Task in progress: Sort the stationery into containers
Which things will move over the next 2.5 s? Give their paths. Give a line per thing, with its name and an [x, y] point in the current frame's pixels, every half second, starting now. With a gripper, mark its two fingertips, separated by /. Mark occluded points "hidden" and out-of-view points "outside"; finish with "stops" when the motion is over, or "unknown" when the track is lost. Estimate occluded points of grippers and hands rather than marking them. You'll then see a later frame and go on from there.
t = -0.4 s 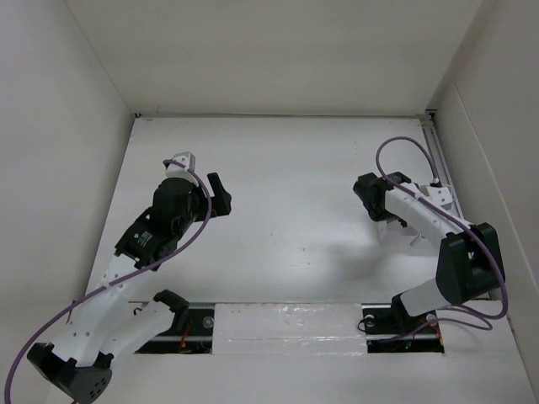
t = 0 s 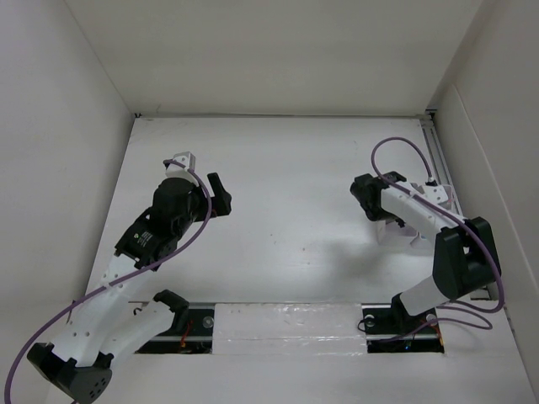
robot's left gripper: [197, 200]/[229, 196] [197, 200]/[229, 196] [196, 199]/[228, 195] [178, 201]/[211, 190] [158, 202]/[189, 185] [152, 203]/[182, 186]
robot's right gripper: [421, 210]/[422, 212] [417, 205]/[421, 216] [398, 193]/[409, 211] [375, 174]/[400, 195] [389, 189]/[414, 203] [384, 211]/[406, 211]

